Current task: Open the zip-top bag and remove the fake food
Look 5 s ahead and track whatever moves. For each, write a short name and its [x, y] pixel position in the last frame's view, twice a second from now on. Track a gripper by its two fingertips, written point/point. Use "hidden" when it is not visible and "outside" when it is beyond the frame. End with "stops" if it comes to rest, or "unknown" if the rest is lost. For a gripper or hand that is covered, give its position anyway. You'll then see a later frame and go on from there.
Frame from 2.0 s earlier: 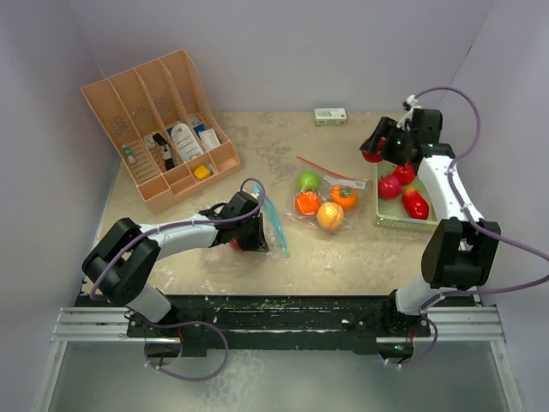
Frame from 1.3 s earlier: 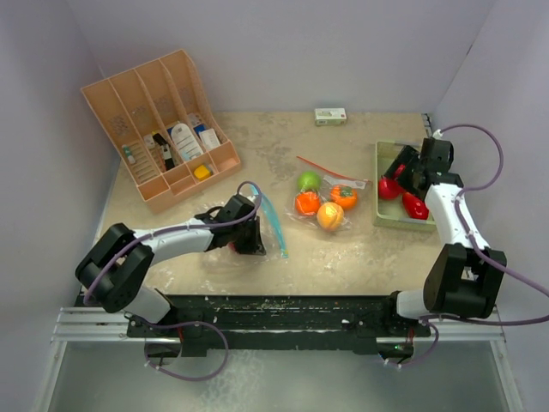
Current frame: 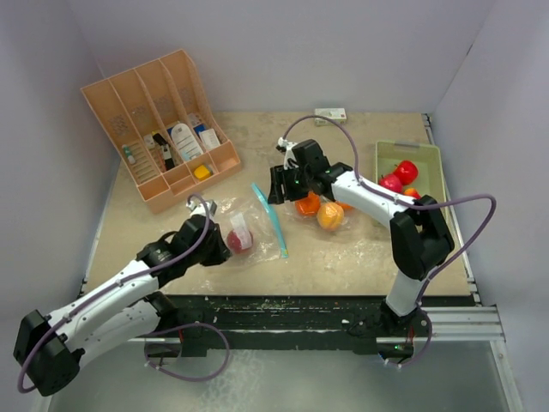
clear bag with blue zipper: [244, 230] [247, 228] [246, 227] [246, 227] [245, 226] [242, 224] [238, 223] [230, 229] [224, 233] [222, 234] [219, 234]
dark red apple: [239, 240] [240, 236] [239, 236] [239, 237] [238, 235] [235, 230] [230, 227] [221, 233] [214, 237] hidden hidden
robot's left gripper: [231, 253]/[231, 253] [241, 253]/[241, 253] [241, 230]/[241, 230] [242, 220]/[242, 220] [236, 243]/[236, 243] [233, 254]/[233, 254] [235, 254]/[235, 254] [235, 250]/[235, 250] [222, 217]/[222, 217] [218, 248]/[218, 248] [217, 225]/[217, 225]
robot's right gripper: [269, 201]/[282, 197] [256, 222]/[267, 217] [281, 193]/[288, 192] [281, 215]/[281, 215] [263, 223]/[264, 223] [254, 226]/[259, 225] [236, 225]/[247, 220] [232, 235]/[237, 232] [237, 235]/[239, 234] stops

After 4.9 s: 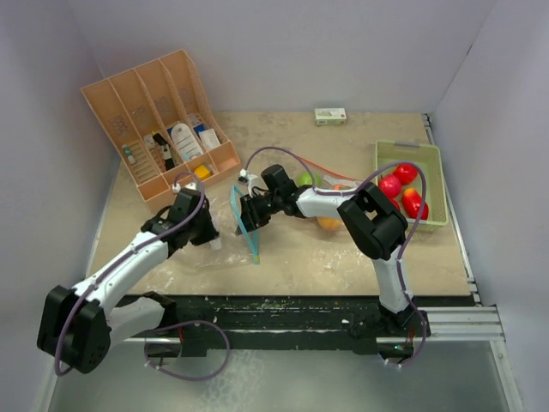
clear bag with blue zipper: [220, 234] [218, 234] [219, 234] [223, 230] [228, 226] [234, 223] [247, 210] [272, 195] [273, 198] [274, 206] [279, 209]
dark red apple: hidden [207, 223] [210, 223] [216, 219] [224, 212] [235, 204] [261, 187] [296, 175] [296, 181] [289, 187] [289, 188]
robot's left gripper: [218, 235]/[218, 235] [194, 214]/[194, 214] [197, 232]/[197, 232] [204, 232]/[204, 232] [219, 235]/[219, 235] [224, 233]/[224, 233] [224, 236]/[224, 236] [224, 239]/[224, 239] [231, 204]/[248, 199] [249, 201]/[267, 197] [265, 197]/[265, 197]
robot's right gripper: [237, 233]/[240, 231] [238, 234]/[240, 233] [238, 235]/[241, 233] [233, 230]/[241, 225] [216, 208]/[230, 203] [218, 215]/[231, 210] [251, 189]/[264, 187] [296, 160]/[310, 161] [293, 179]/[306, 180] [279, 190]/[291, 189] [279, 189]/[292, 187]

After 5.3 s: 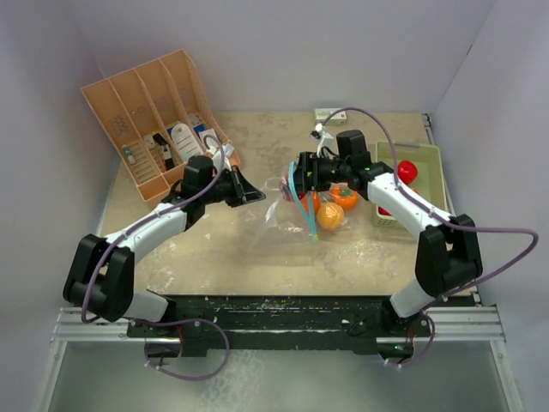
clear bag with blue zipper: [280, 209] [247, 206] [243, 221] [243, 223] [238, 218] [239, 210] [241, 204] [251, 185] [295, 147] [357, 124] [363, 149]
dark red apple: [293, 189] [304, 186] [332, 158] [388, 148] [390, 156] [393, 160] stops
robot's left gripper: [263, 195]/[263, 195] [241, 187]/[241, 187] [235, 204]/[235, 204] [233, 206]/[233, 206] [227, 201]/[227, 201] [230, 199]/[230, 199] [231, 188]/[231, 188] [223, 192]/[233, 185] [218, 197]/[234, 187] [219, 198]/[235, 187] [219, 207]/[234, 195]
robot's right gripper: [285, 189]/[299, 187] [296, 190]/[311, 187] [323, 156]/[340, 161] [381, 139]/[395, 154] [391, 136]/[412, 151] [341, 131]/[365, 136] [258, 196]/[271, 192] [262, 187]/[262, 187] [310, 121]/[310, 121] [345, 110]/[351, 113] [343, 135]/[362, 139]

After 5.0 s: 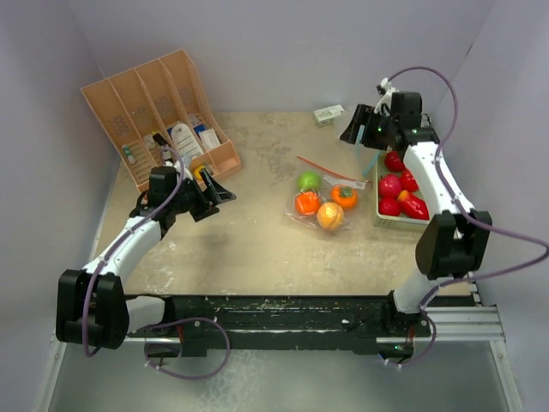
clear bag with blue zipper: [364, 150] [343, 146] [327, 144] [328, 146] [328, 147] [329, 147] [329, 147] [326, 145] stops
clear bag with orange zipper: [326, 196] [326, 196] [323, 197] [310, 203] [308, 204] [309, 203] [310, 204] [304, 208] [299, 210] stops
green apple: [309, 182] [309, 182] [306, 183] [292, 190] [289, 191] [290, 190] [290, 191] [287, 195] [283, 195] [279, 193] [278, 194]
orange: [307, 203] [307, 203] [304, 205] [292, 213] [290, 215] [292, 213] [294, 213] [288, 217] [277, 218] [269, 216] [269, 217]
orange persimmon with green leaves: [344, 197] [344, 197] [340, 197] [323, 198] [321, 199] [323, 199] [322, 199] [316, 206] [309, 211] [304, 211] [303, 211]
yellow peach: [330, 215] [330, 215] [328, 217] [317, 223] [315, 224] [316, 223] [318, 222] [310, 227] [297, 231] [289, 233] [289, 233]
robot's left gripper: [220, 208]/[235, 196] [234, 213]/[250, 202] [245, 214]/[261, 203] [254, 213]/[271, 203] [266, 231]/[284, 222] [282, 224]/[283, 224] [285, 223]/[285, 223] [271, 220]/[287, 212] [257, 204]/[276, 195] [255, 206]/[274, 198] [254, 209]/[274, 200]
robot's right gripper: [341, 138]/[361, 142] [341, 168]/[358, 171] [334, 191]/[352, 195] [311, 211]/[326, 214] [313, 209]/[326, 212] [340, 194]/[357, 203] [335, 218]/[336, 219] [335, 205]/[335, 205] [295, 232]/[301, 232] [315, 187]/[337, 189] [322, 203]/[344, 207]

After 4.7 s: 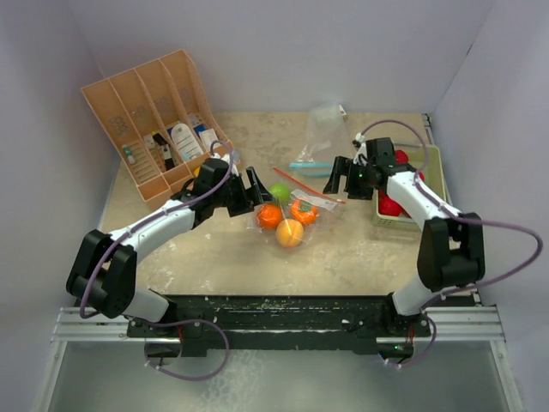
clear bag with orange zipper: [296, 209] [294, 210] [286, 212] [286, 208] [298, 195] [315, 181] [304, 177] [310, 179] [312, 181] [301, 179] [276, 172]
green apple: [279, 193] [278, 194] [270, 198] [269, 198] [281, 189] [301, 179] [287, 177] [292, 184] [289, 185] [275, 182] [255, 174]
orange: [269, 216] [269, 217] [262, 221] [264, 221] [281, 213] [309, 199] [299, 200] [307, 205] [306, 208] [289, 205] [242, 182]
orange persimmon with green leaves: [304, 211] [302, 211] [294, 212] [295, 209] [304, 197] [319, 179] [310, 176] [316, 179] [315, 181] [304, 179] [286, 182]
yellow peach: [289, 233] [289, 233] [286, 235] [288, 233] [299, 223] [323, 209] [317, 208] [327, 212] [328, 214] [314, 209] [271, 190]
robot's left gripper: [255, 208]/[274, 199] [255, 209]/[274, 200] [255, 209]/[274, 200] [255, 209]/[274, 201] [247, 206]/[267, 196] [247, 194]/[264, 185] [254, 178]/[269, 171] [257, 152]/[263, 150] [261, 147]/[261, 148] [276, 151]/[276, 151] [264, 141]/[264, 141]
robot's right gripper: [324, 192]/[347, 196] [321, 204]/[342, 208] [322, 203]/[326, 204] [323, 195]/[323, 195] [331, 169]/[331, 169] [324, 156]/[324, 156] [314, 147]/[314, 147] [314, 148]/[314, 148] [315, 147]/[315, 147] [314, 147]/[314, 147] [311, 140]/[323, 133]

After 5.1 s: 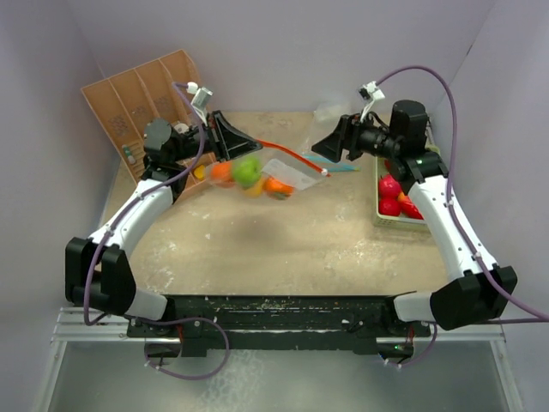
clear bag with orange zipper: [266, 170] [276, 187] [275, 192] [276, 195] [278, 200] [281, 207] [287, 212] [295, 177] [290, 177] [282, 192] [276, 203]
green apple: [246, 171] [254, 191] [260, 197] [262, 201] [267, 206] [276, 212] [283, 217] [296, 189] [291, 196] [279, 216] [271, 230]
orange: [222, 173] [236, 200] [238, 210] [241, 215] [249, 223] [258, 232] [268, 238] [299, 206] [288, 194] [261, 191] [243, 189]
orange persimmon with green leaves: [279, 185] [290, 204] [288, 203] [291, 206] [295, 209] [298, 211] [303, 207] [293, 159] [282, 177] [273, 221] [266, 250]
yellow peach: [252, 185] [263, 208] [263, 214] [266, 218] [272, 224] [279, 230] [288, 230] hidden hidden hidden [242, 221]
robot's left gripper: [262, 144]/[262, 144] [261, 155]/[261, 155] [280, 159]/[280, 159] [275, 161]/[275, 161] [281, 161]/[281, 161] [298, 172]/[299, 172] [284, 166]/[308, 175] [233, 139]/[258, 141] [235, 133]/[245, 142] [254, 130]/[250, 144] [258, 134]/[258, 134]
robot's right gripper: [313, 146]/[328, 140] [315, 154]/[324, 152] [310, 145]/[330, 153] [296, 152]/[310, 164] [299, 152]/[312, 166] [296, 165]/[305, 177] [307, 178]/[307, 178] [293, 161]/[293, 161] [283, 157]/[283, 157] [286, 167]/[286, 167] [284, 174]/[284, 174]

